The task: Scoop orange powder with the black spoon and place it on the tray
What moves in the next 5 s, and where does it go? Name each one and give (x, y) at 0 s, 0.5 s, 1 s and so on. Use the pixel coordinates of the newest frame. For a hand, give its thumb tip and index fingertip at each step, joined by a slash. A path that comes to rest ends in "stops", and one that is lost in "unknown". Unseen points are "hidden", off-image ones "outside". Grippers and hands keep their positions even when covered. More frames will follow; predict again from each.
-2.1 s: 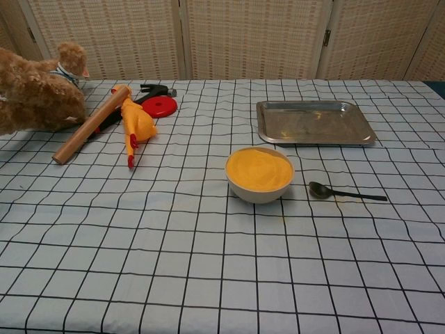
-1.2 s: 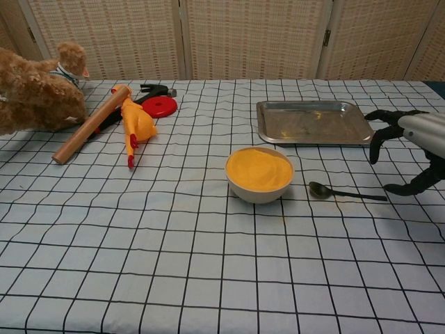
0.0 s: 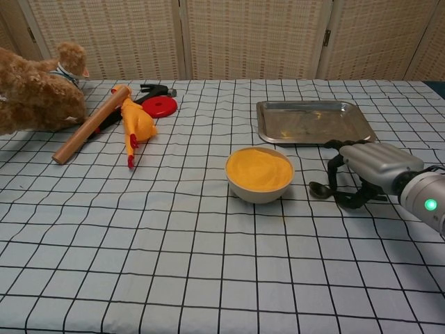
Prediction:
black spoon: (345, 193) (345, 185) (335, 162) (292, 148) (275, 161) (275, 161) (275, 161) (275, 161) (276, 161) (278, 159) (274, 149)
robot hand: (335, 196)/(334, 189) (335, 187)/(334, 181) (326, 164)/(324, 159) (284, 151)/(279, 142) (275, 160)/(261, 138) (304, 148)/(296, 138) (310, 147)/(304, 143) (308, 151)/(305, 148) (308, 152)/(306, 149) (309, 148)/(307, 144) (306, 140)/(305, 136)

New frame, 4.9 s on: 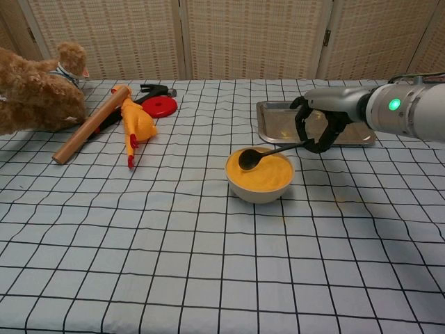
black spoon: (273, 152) (280, 136) (277, 143) (277, 157) (273, 139) (268, 148) (277, 151) (277, 140) (286, 159) (276, 148) (281, 150)
robot hand: (305, 145)/(305, 140) (309, 122)/(308, 118) (306, 131)/(305, 127) (309, 149)/(307, 145) (304, 127)/(303, 122) (299, 138)/(298, 134) (308, 141)/(307, 136) (309, 127)/(308, 122) (318, 144)/(316, 139) (305, 134)/(304, 129) (313, 138)/(311, 133)

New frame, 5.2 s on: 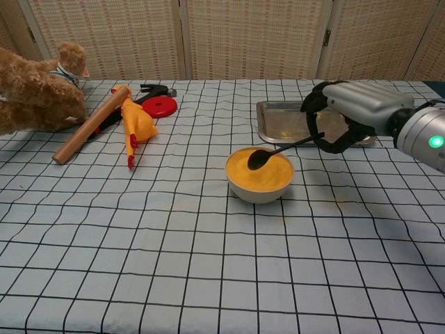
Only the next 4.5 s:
black spoon: (282, 150) (280, 159) (273, 150) (275, 137) (276, 140) (278, 145) (285, 137) (288, 125) (312, 98) (324, 119)
robot hand: (316, 140)/(314, 135) (310, 147)/(309, 143) (302, 138)/(301, 134) (307, 129)/(306, 125) (308, 134)/(306, 129) (311, 139)/(309, 135) (319, 127)/(317, 122) (322, 116)/(321, 112) (345, 96)/(345, 91) (350, 102)/(346, 78)

